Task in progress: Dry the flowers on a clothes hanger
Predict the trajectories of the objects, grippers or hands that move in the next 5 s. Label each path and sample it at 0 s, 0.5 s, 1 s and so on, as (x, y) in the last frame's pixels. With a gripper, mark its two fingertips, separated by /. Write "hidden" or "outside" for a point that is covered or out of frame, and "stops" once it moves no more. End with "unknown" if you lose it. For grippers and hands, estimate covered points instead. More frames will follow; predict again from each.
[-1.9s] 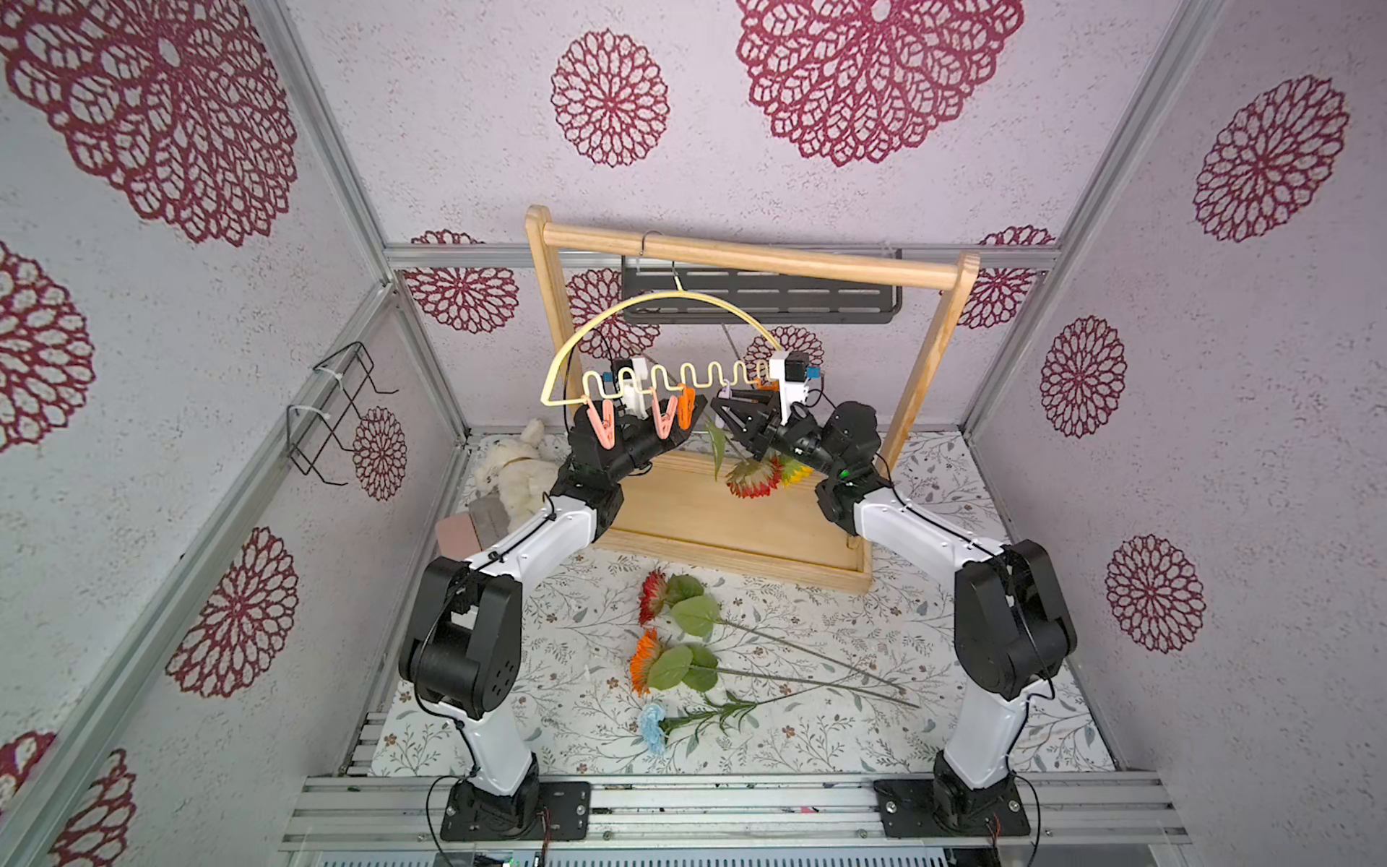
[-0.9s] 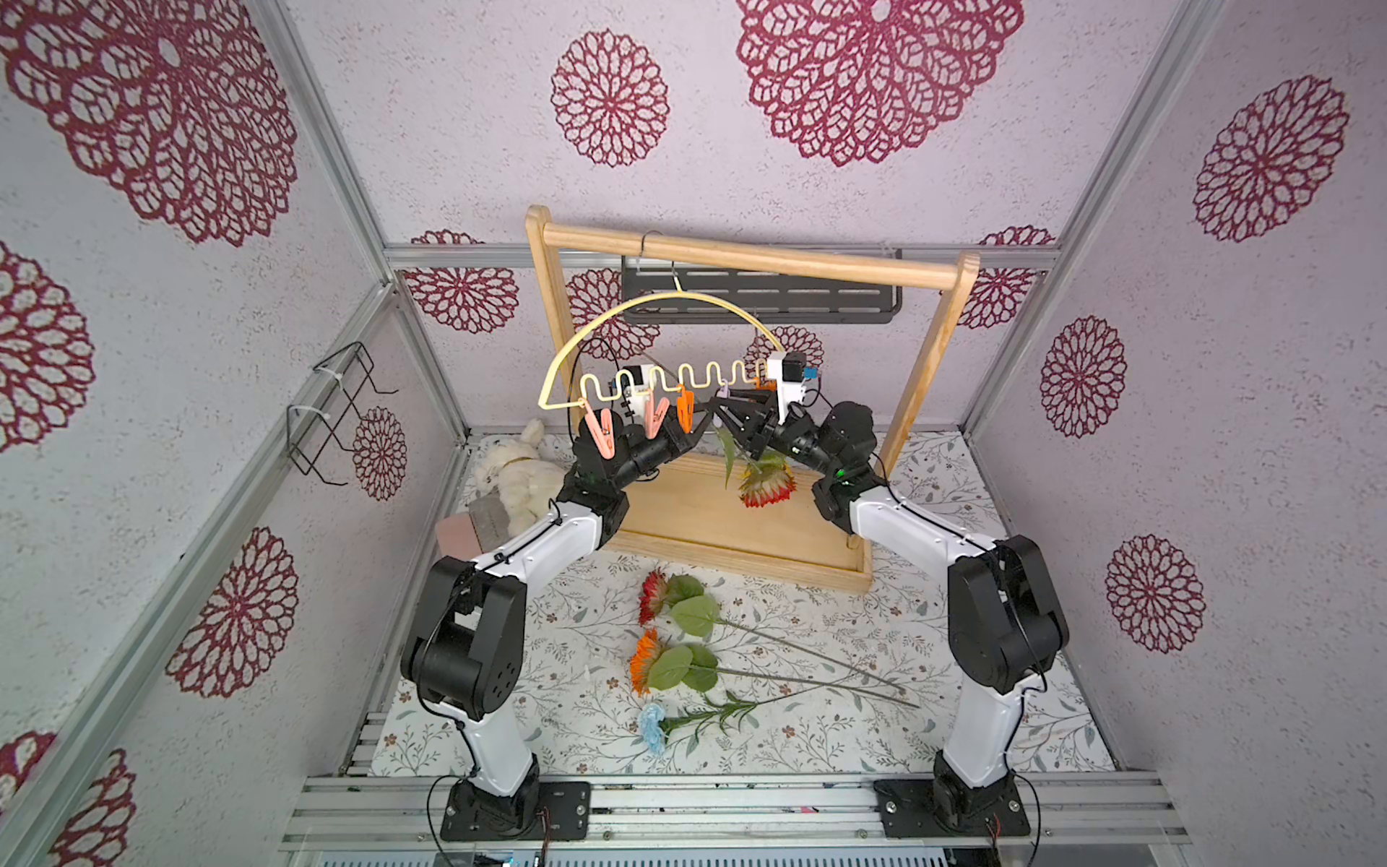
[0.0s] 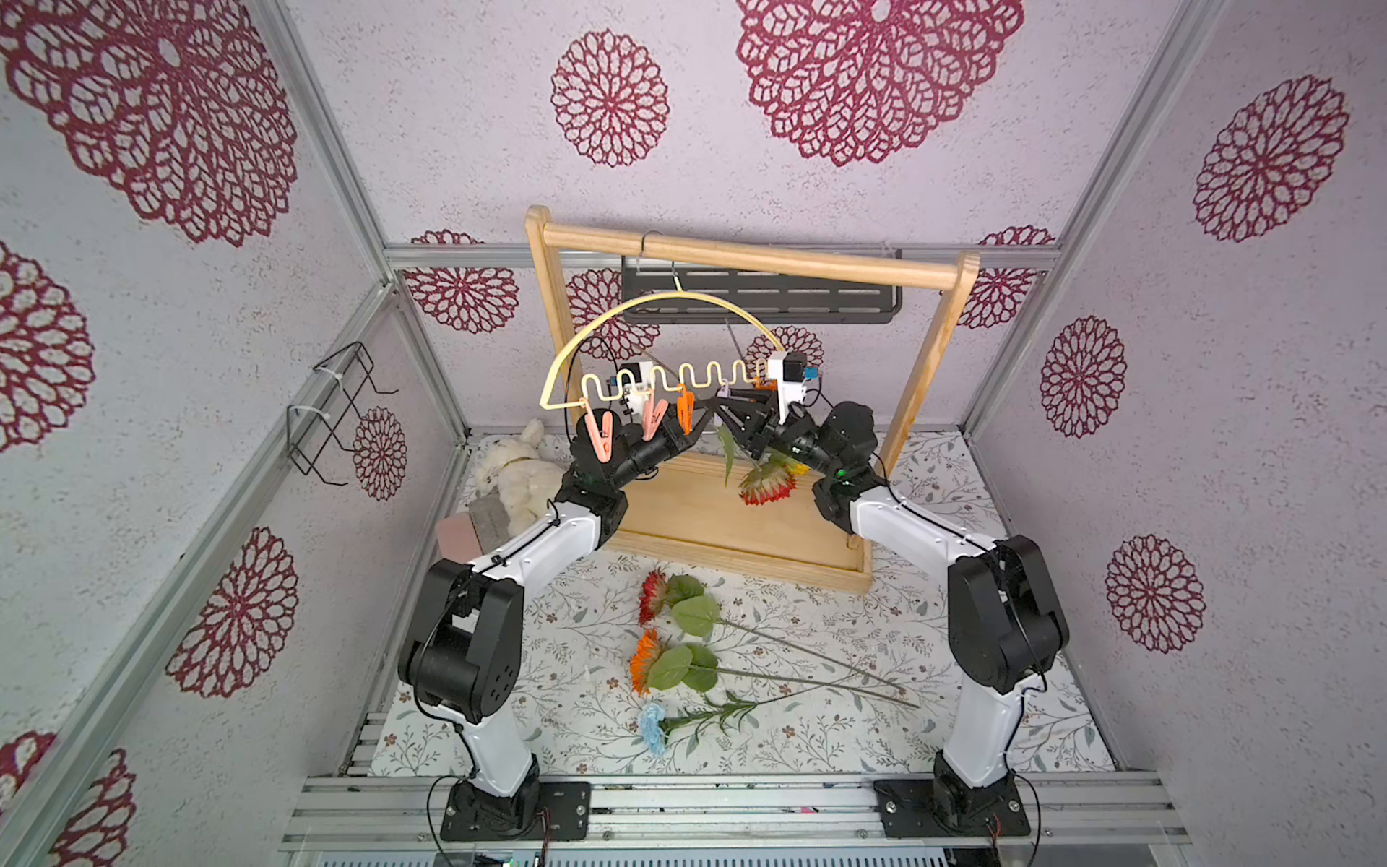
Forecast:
red flower with leaves: (754, 466) (754, 466) (726, 513) (698, 560) (703, 589) stops
yellow sunflower: (789, 451) (789, 451) (763, 445) (736, 440) (710, 413) (715, 414) (702, 416) (737, 403) (734, 412) stops
robot's left gripper: (715, 404)/(715, 404) (715, 404)/(716, 404) (714, 406)/(717, 404) (705, 406)/(709, 403) (668, 422)/(678, 419) (636, 471)/(655, 468) (585, 494)/(607, 488) (572, 504)/(595, 496) stops
robot's right gripper: (712, 399)/(716, 392) (709, 401)/(718, 389) (709, 403)/(721, 386) (711, 403)/(725, 386) (723, 420)/(736, 404) (729, 566)/(732, 530) (726, 674)/(709, 649) (720, 655)/(703, 636) (720, 656)/(704, 641) (726, 676)/(706, 658) (723, 686)/(706, 672)

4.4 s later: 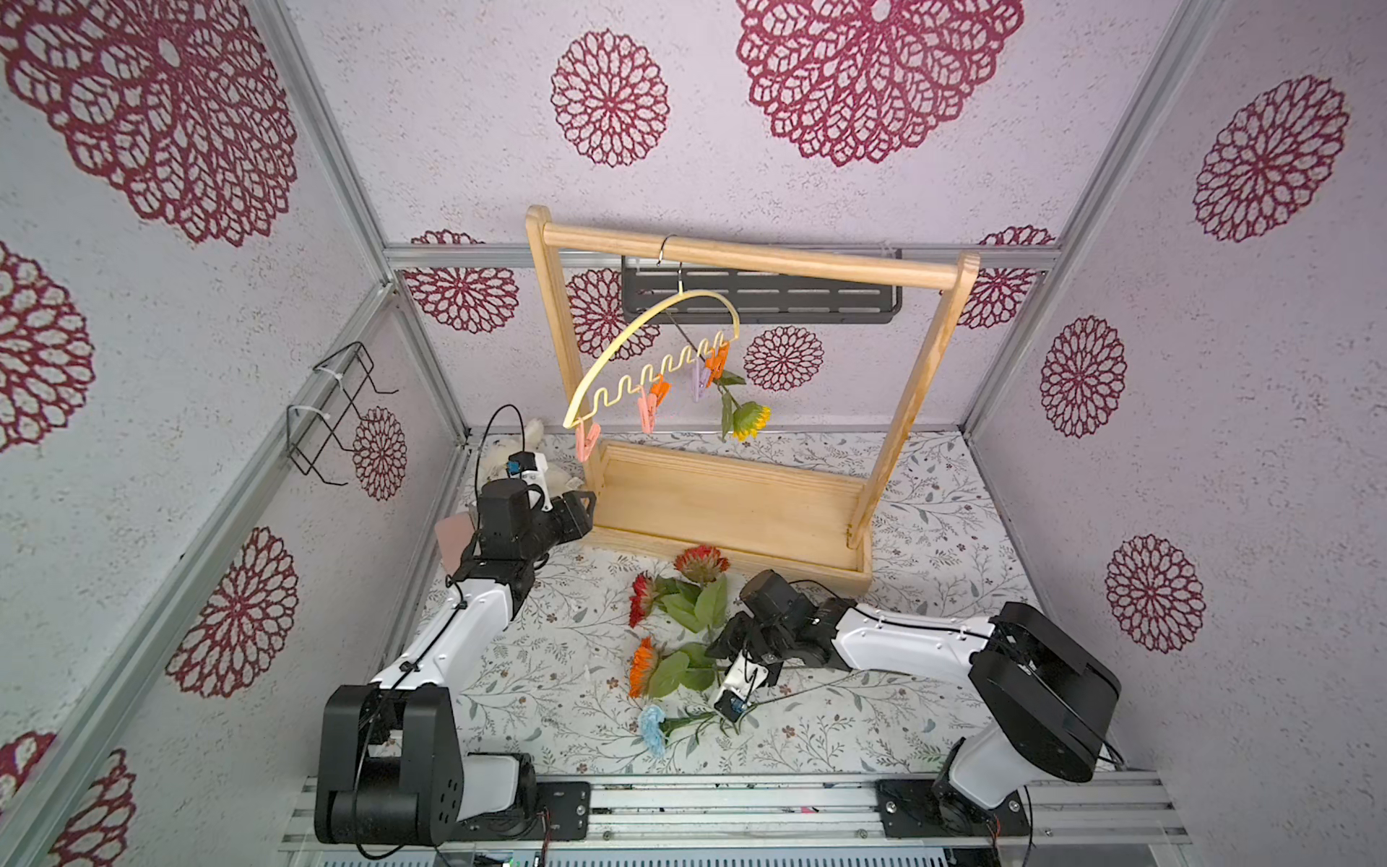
red flower with leaves: (709, 592) (712, 592) (714, 593) (717, 594) (728, 587) (730, 566) (726, 583) (721, 585) (715, 587) (714, 584) (689, 569)
robot's left gripper: (571, 504)/(594, 497) (569, 505)/(592, 497) (569, 505)/(591, 498) (568, 505)/(590, 498) (577, 497)/(598, 493) (603, 501)/(629, 525) (690, 519)/(710, 565) (715, 526)/(729, 556) (726, 539)/(731, 551) (720, 524)/(720, 526) (673, 514)/(674, 514)
robot's right gripper: (727, 674)/(707, 656) (723, 685)/(705, 670) (718, 685)/(707, 676) (711, 679)/(706, 675) (706, 642)/(703, 638) (723, 549)/(724, 546) (731, 530)/(732, 528) (731, 532)/(732, 529) (727, 528)/(728, 526) (726, 530)/(734, 505) (733, 452)/(752, 432)

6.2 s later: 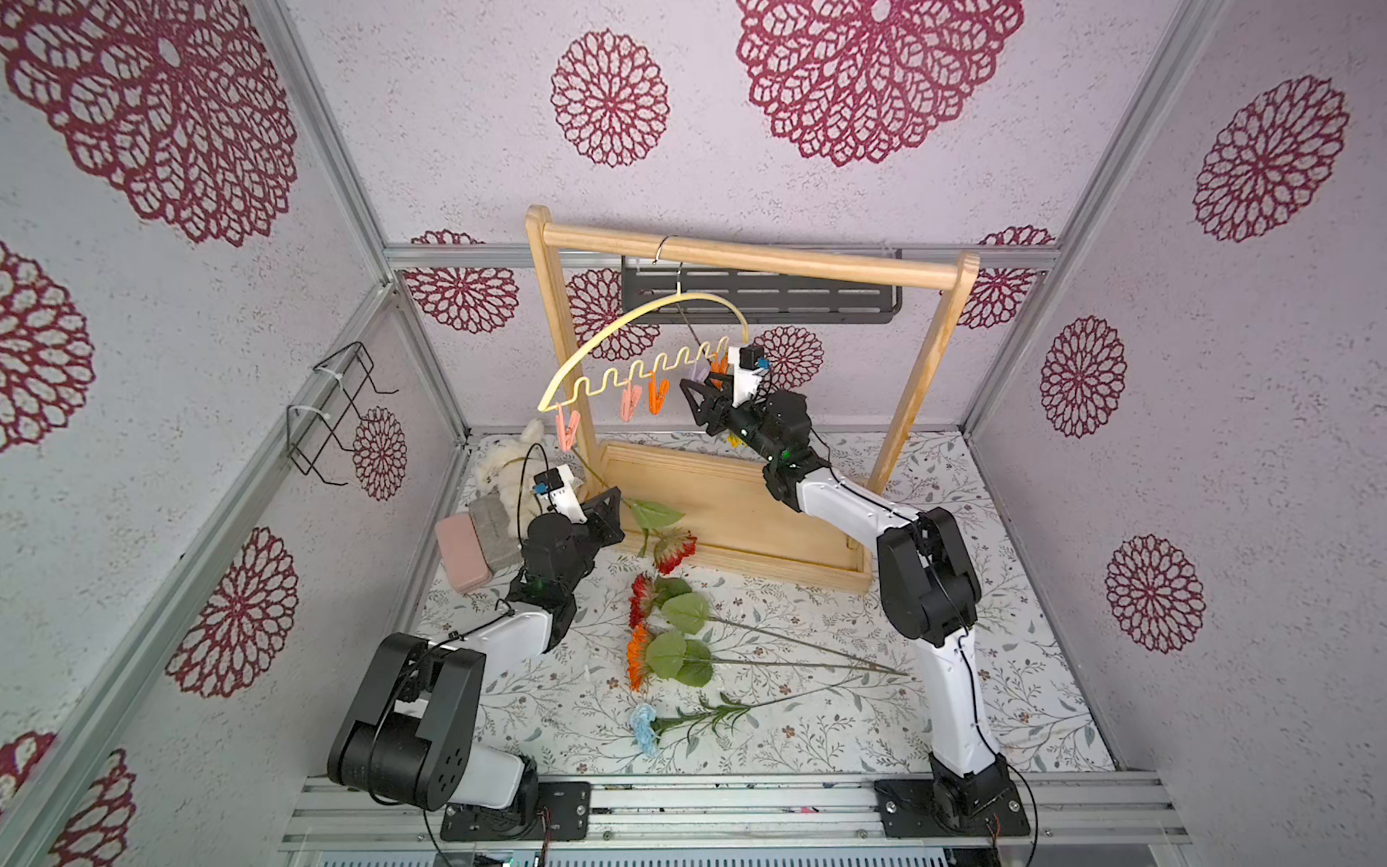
red flower with leaves: (657, 531) (654, 506) (657, 485) (678, 484) (700, 482) (719, 481) stops
yellow sunflower: (741, 420) (744, 422) (746, 426) (747, 441) (749, 456) (752, 468) (759, 468) (758, 466) (756, 466) (753, 464) (740, 460)
robot's left gripper: (615, 492)/(616, 491) (602, 477)/(603, 476) (607, 436)/(608, 435) (628, 403)/(629, 402) (659, 425)/(660, 425) (677, 421)/(678, 421) stops
robot's right gripper: (684, 380)/(704, 372) (681, 364)/(694, 358) (678, 371)/(685, 367) (674, 402)/(678, 396) (680, 409)/(682, 402) (680, 409)/(681, 402) (679, 410)/(680, 402) (679, 409)/(680, 401) (676, 415)/(677, 403) (674, 420)/(676, 399) (684, 411)/(697, 396)

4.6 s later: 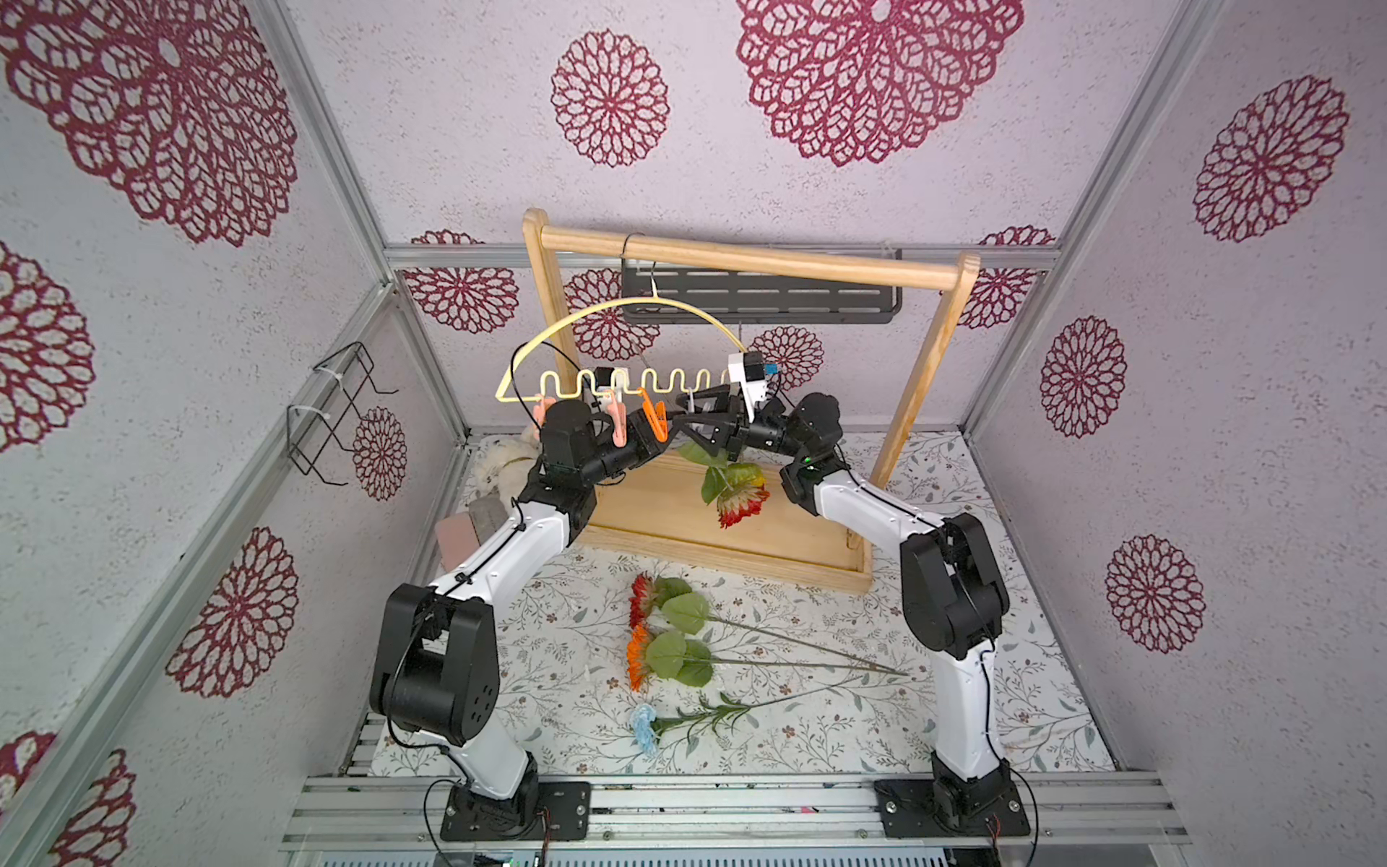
yellow sunflower: (752, 464) (738, 459) (725, 453) (722, 447) (727, 449) (737, 457) (739, 456) (758, 465) stops
robot's right gripper: (673, 419)/(676, 399) (686, 409)/(701, 397) (689, 404)/(711, 401) (669, 382)/(691, 381) (670, 400)/(690, 401) (674, 403)/(692, 404) (682, 403)/(690, 403) (689, 407)/(693, 405) stops

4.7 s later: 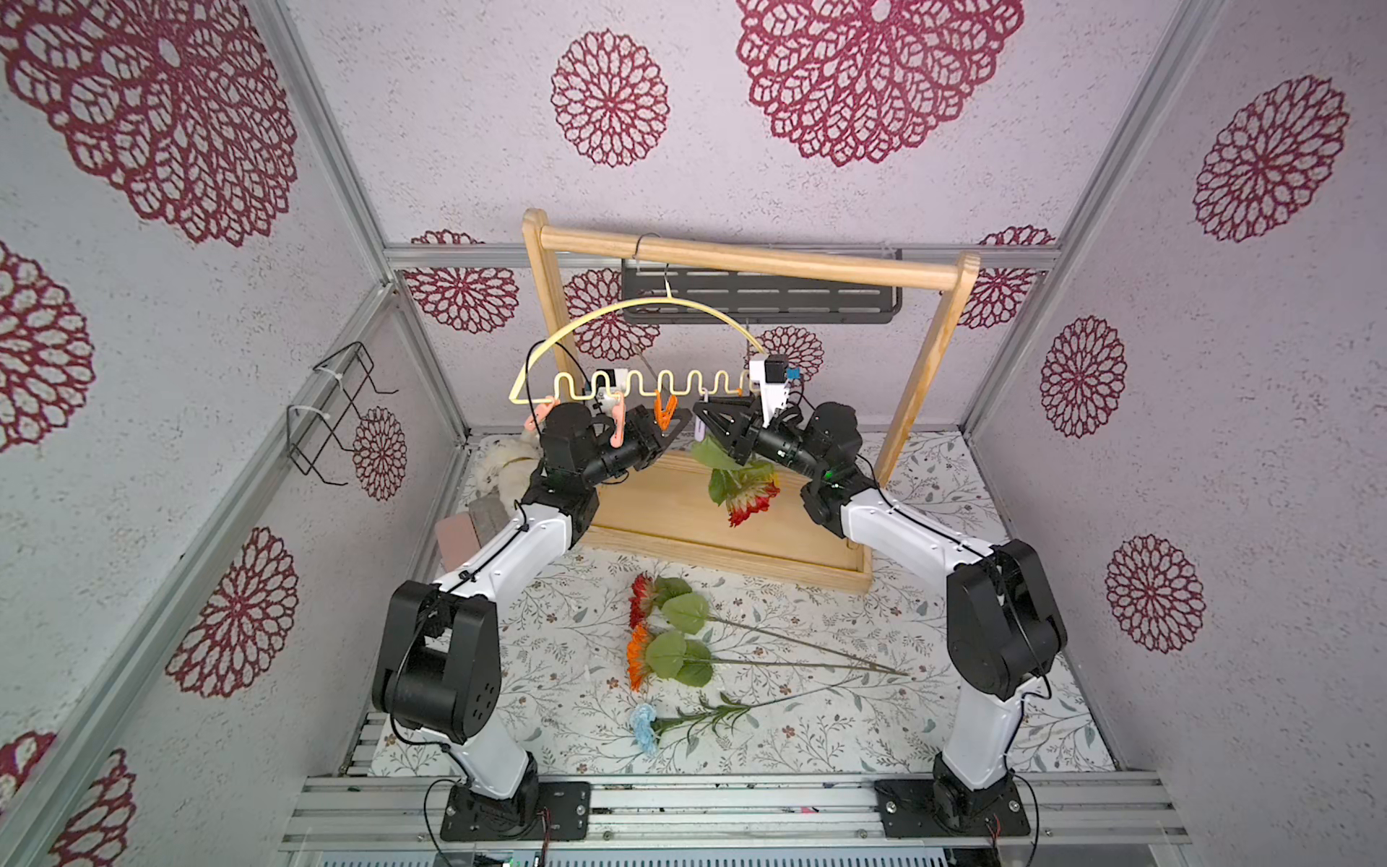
red flower with leaves: (737, 479) (737, 475) (737, 470) (735, 469) (724, 460) (706, 449) (687, 425) stops
yellow sunflower: (761, 462) (767, 466) (767, 464) (766, 462) (755, 457) (746, 451) (737, 407) (715, 422) (722, 411) (734, 418) (729, 429)
robot's left gripper: (687, 414)/(687, 413) (686, 410)/(687, 410) (689, 406)/(690, 405) (690, 407)/(690, 406) (679, 408)/(680, 407) (673, 413)/(677, 407) (656, 452)/(667, 443) (635, 507)/(652, 499) (606, 544)/(627, 537) (610, 552)/(632, 554) (671, 572)/(693, 613)
robot's right gripper: (694, 407)/(697, 403) (700, 407)/(703, 404) (703, 406)/(706, 402) (700, 412)/(709, 402) (716, 406)/(728, 392) (746, 424)/(760, 407) (767, 476)/(784, 452) (777, 572)/(786, 537) (774, 652)/(772, 624) (777, 647)/(777, 634) (778, 626)/(778, 624)

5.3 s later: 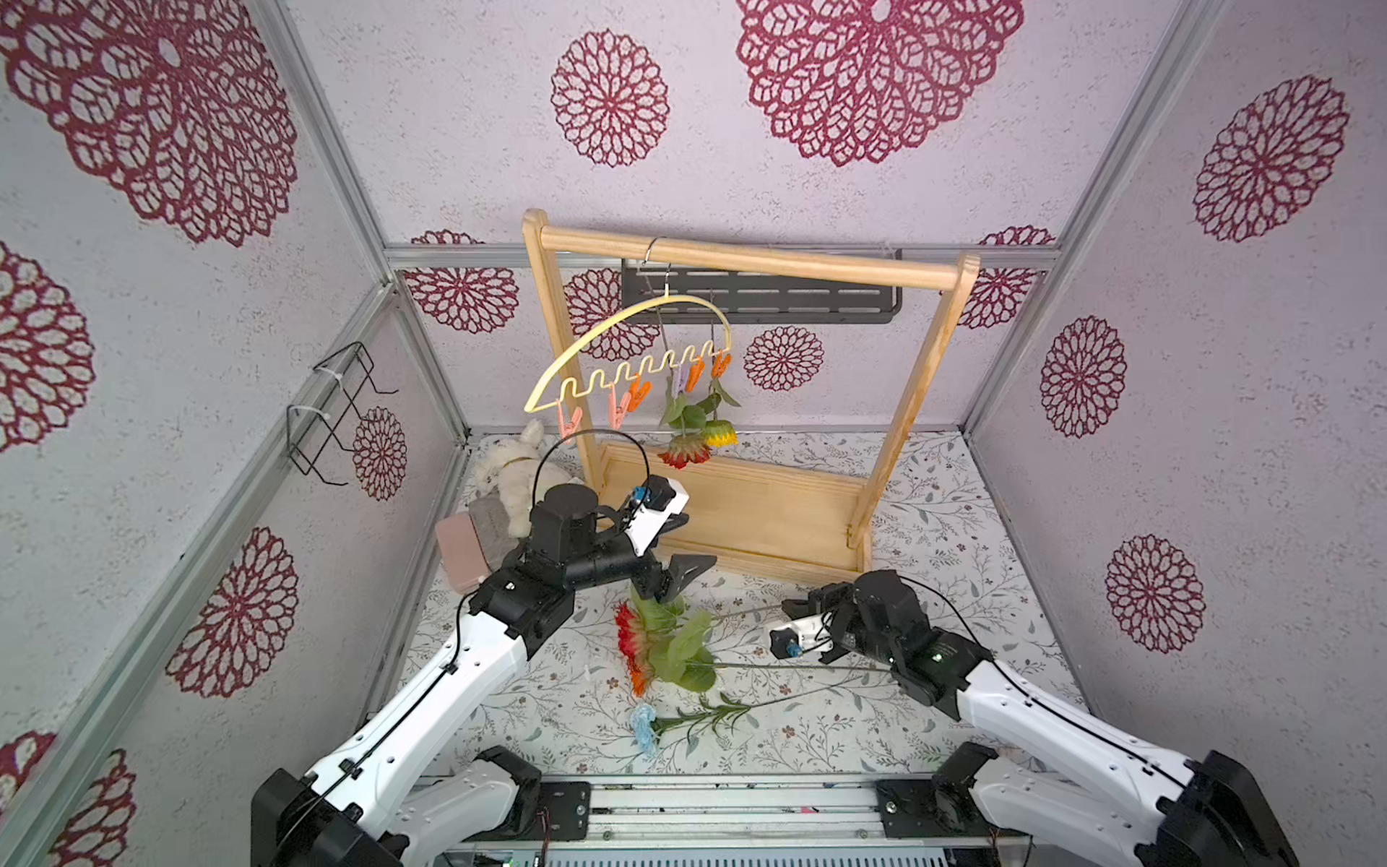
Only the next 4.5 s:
red flower with leaves: (674, 629) (671, 645) (668, 657) (664, 653) (663, 650) (667, 654) (665, 659) (664, 652) (663, 649) (620, 645)
robot's left gripper: (689, 521)/(715, 561) (705, 494)/(732, 517) (726, 511)/(746, 524) (728, 551)/(745, 559) (734, 564)/(742, 567) (738, 567)/(740, 568) (741, 566)/(742, 567) (741, 566)/(746, 569) (747, 567)/(748, 568) (704, 545)/(705, 547)
robot's right gripper: (785, 607)/(785, 605) (785, 562)/(784, 561) (762, 559)/(761, 558) (757, 547)/(757, 546) (757, 542)/(756, 541) (759, 545)/(759, 544) (760, 543)/(759, 542) (760, 543)/(759, 543) (760, 540)/(760, 540) (757, 543)/(753, 525)

